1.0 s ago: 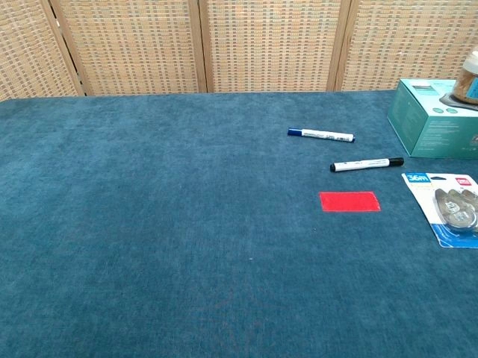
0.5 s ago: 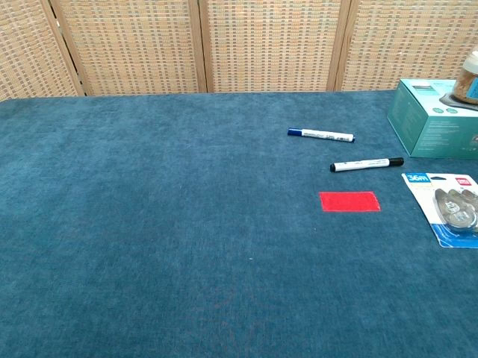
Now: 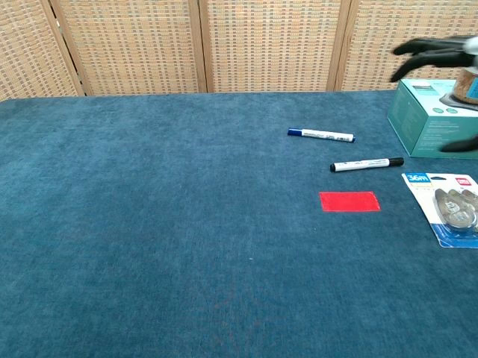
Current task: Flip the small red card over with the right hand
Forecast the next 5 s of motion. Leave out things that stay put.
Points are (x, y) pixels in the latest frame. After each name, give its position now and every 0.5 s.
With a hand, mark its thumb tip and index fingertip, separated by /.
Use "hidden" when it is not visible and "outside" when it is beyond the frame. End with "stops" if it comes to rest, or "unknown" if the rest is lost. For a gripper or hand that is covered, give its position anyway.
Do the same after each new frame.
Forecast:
five-fingered robot hand: (442, 149)/(393, 79) (334, 154)/(308, 148) (327, 179)/(307, 178) (328, 193)/(311, 195) (335, 194)/(322, 198) (364, 163)/(356, 172) (344, 186)/(311, 170) (338, 197)/(320, 189) (339, 202)/(326, 195) (337, 204)/(333, 198) (338, 204)/(335, 199)

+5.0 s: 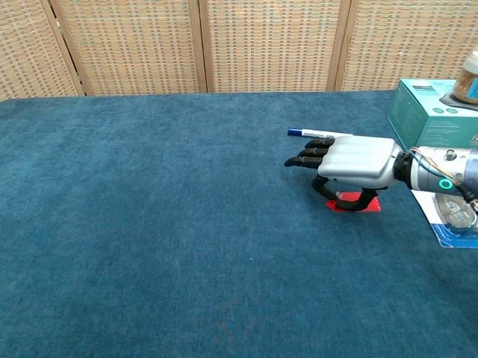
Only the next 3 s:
small red card: (353, 201) (354, 201) (360, 200) (385, 196) (438, 163) (386, 172) (374, 212)
five-fingered robot hand: (338, 204)/(335, 199) (338, 202)/(336, 197) (354, 196)/(352, 191) (404, 192)/(401, 186) (457, 160)/(456, 154) outside outside

